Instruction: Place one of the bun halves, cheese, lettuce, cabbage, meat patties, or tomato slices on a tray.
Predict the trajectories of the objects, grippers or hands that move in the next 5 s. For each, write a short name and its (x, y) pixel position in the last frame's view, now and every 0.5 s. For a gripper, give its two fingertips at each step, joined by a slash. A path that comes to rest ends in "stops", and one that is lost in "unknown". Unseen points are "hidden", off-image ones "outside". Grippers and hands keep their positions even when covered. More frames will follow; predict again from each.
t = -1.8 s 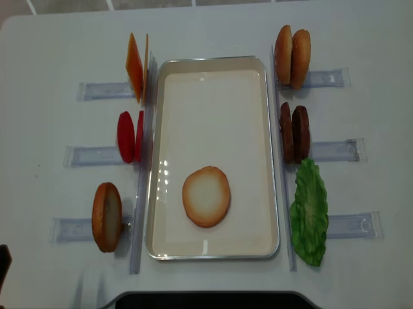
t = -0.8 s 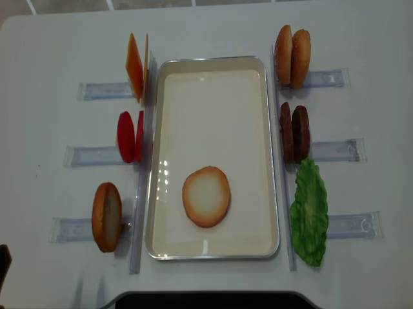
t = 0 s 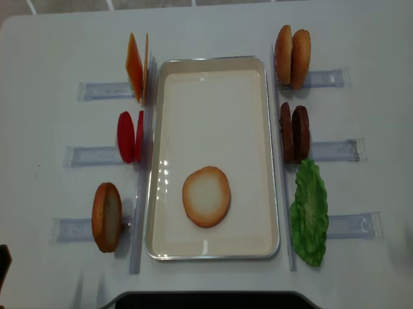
right gripper: outside (398, 187)/(412, 201) (372, 201)/(395, 219) (324, 202)/(351, 222) (299, 195)/(325, 213) (290, 191)/(317, 208) (287, 190)/(314, 207) (288, 191)/(315, 207) (289, 192)/(317, 207) (294, 191)/(309, 199) (295, 190)/(302, 193)

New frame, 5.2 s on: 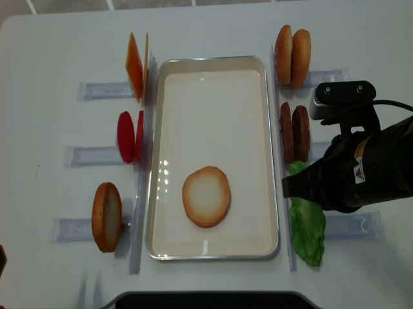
green lettuce leaf: (306, 211) (278, 201) (250, 194) (222, 194) (194, 194) (186, 194) (189, 193) (192, 193) (193, 193) stops
right gripper: (294, 191)/(301, 193) (267, 180)/(273, 183) (241, 171)/(246, 175) (219, 171)/(223, 176) (198, 171)/(200, 178) (192, 171)/(194, 178) (194, 170)/(196, 177) (196, 169)/(197, 176) (197, 170)/(198, 177) stops

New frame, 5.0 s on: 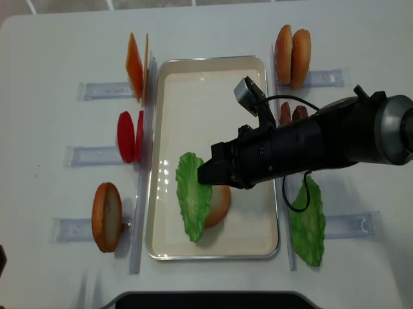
right gripper: (199, 172)/(200, 180) (201, 169)/(202, 177) (197, 167)/(203, 177) (210, 154)/(235, 168) (225, 144)/(250, 162) outside outside outside outside outside outside

